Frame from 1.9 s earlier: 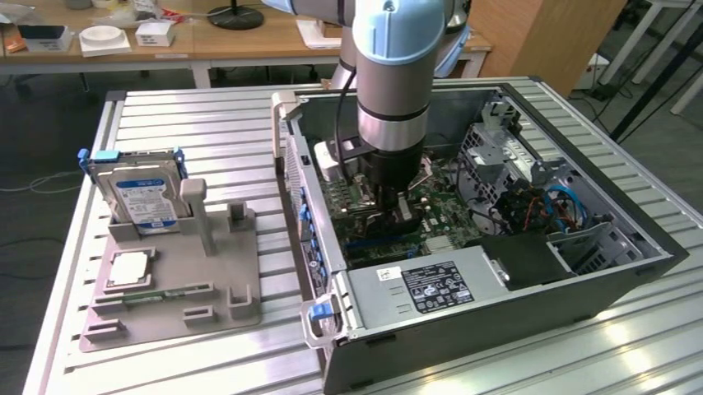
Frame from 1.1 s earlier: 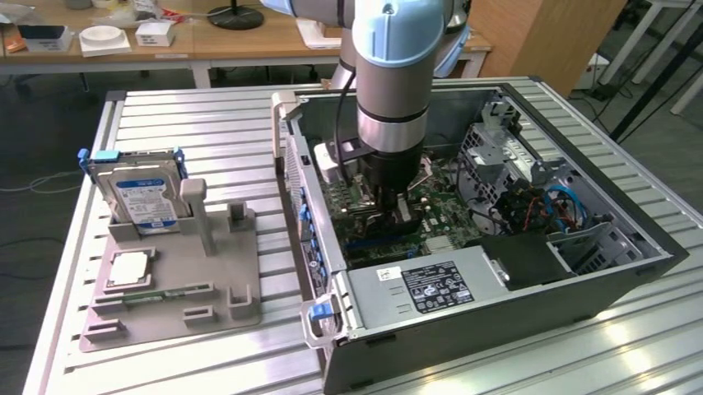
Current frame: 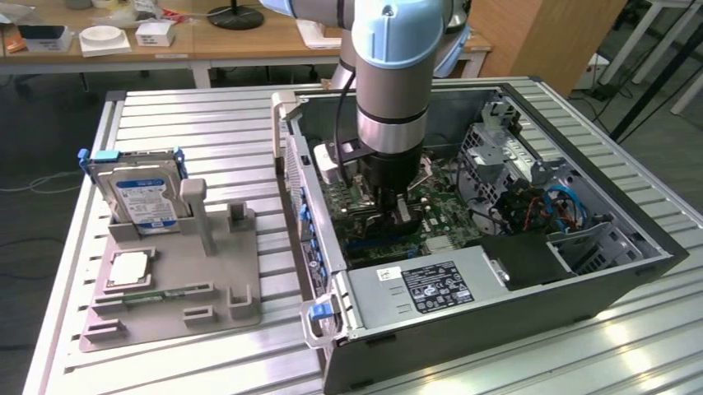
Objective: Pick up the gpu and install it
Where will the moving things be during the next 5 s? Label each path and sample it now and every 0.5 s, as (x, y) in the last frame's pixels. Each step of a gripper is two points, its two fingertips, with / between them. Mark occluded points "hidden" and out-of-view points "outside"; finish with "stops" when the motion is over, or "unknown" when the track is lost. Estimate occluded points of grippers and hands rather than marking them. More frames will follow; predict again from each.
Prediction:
gripper: (383, 222)/(387, 231) (383, 222)/(387, 231) (383, 222)/(387, 231) (383, 222)/(387, 231) (383, 221)/(388, 232) (380, 215)/(390, 237) (380, 212)/(391, 236) (381, 209)/(392, 233) (382, 205)/(394, 229) (383, 200)/(395, 225) (384, 197)/(396, 222)

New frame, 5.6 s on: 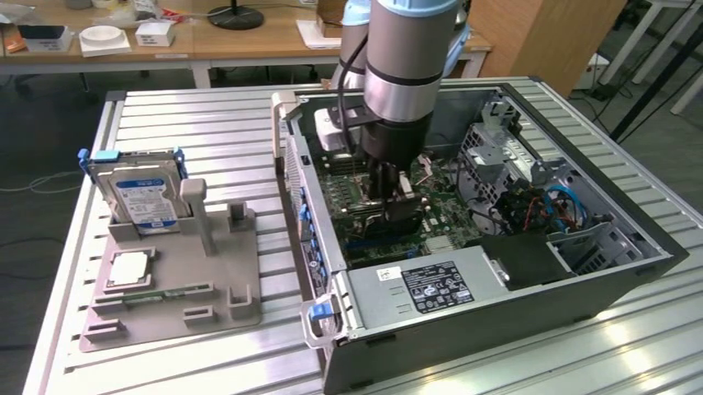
gripper: (375, 198)/(386, 223) (370, 197)/(381, 222) (368, 195)/(379, 220) (368, 196)/(378, 220) (370, 202)/(376, 216) (372, 208)/(373, 210) stops

